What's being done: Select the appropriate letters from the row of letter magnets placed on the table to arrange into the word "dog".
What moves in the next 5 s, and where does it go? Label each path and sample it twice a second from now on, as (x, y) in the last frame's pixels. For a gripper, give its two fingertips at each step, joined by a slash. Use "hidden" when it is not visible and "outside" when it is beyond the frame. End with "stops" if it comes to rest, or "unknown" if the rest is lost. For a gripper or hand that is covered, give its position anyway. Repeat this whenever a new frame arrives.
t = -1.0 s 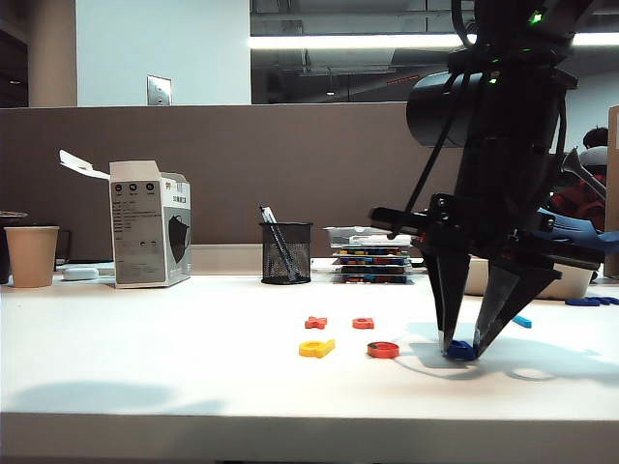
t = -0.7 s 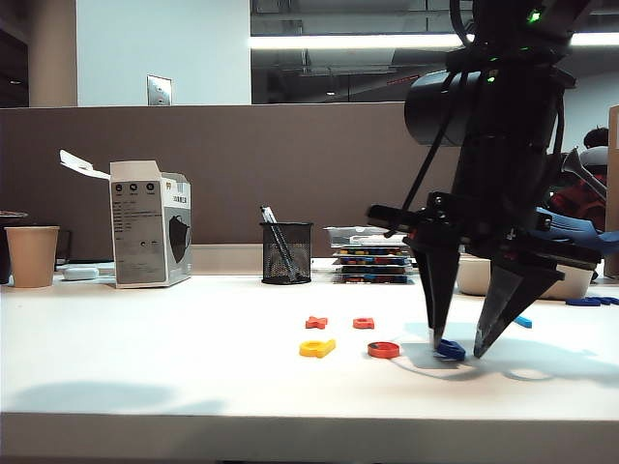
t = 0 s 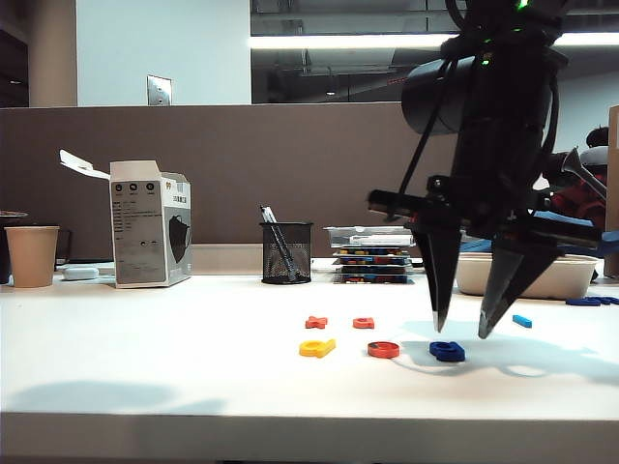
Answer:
robot's right gripper: (442, 331)/(483, 338) (432, 292)/(471, 299) (409, 164)/(425, 166) (520, 8)/(521, 8) outside outside outside outside outside outside outside

